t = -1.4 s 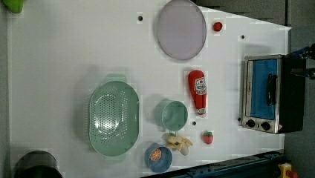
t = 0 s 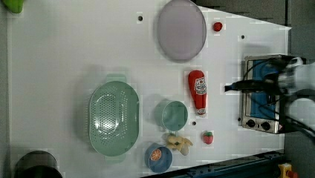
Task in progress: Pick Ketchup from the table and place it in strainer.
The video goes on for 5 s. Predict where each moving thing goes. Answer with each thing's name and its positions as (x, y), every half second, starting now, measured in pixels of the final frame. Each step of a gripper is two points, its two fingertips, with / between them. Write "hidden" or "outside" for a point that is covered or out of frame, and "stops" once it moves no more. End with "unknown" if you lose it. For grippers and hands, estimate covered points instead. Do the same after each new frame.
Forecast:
red plush ketchup bottle: (198, 90) (198, 90) (198, 90) (208, 92) (220, 95) (241, 89) (199, 102) (147, 119) (120, 122) (112, 116) (112, 116)
black robot gripper: (225, 89)/(232, 86) (210, 89)/(216, 87) (195, 88)/(200, 89) (201, 90)/(207, 90) (213, 92)/(221, 92) (231, 85)/(242, 86) (189, 97)/(197, 99) (136, 114)/(140, 116) (110, 116)/(113, 117) (118, 112)/(116, 111) (156, 99)/(160, 97)

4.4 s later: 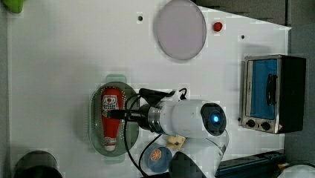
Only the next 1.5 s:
black robot gripper: (110, 114)/(107, 114) (148, 101)/(151, 100) (204, 80)/(217, 91) (269, 67)/(282, 90)

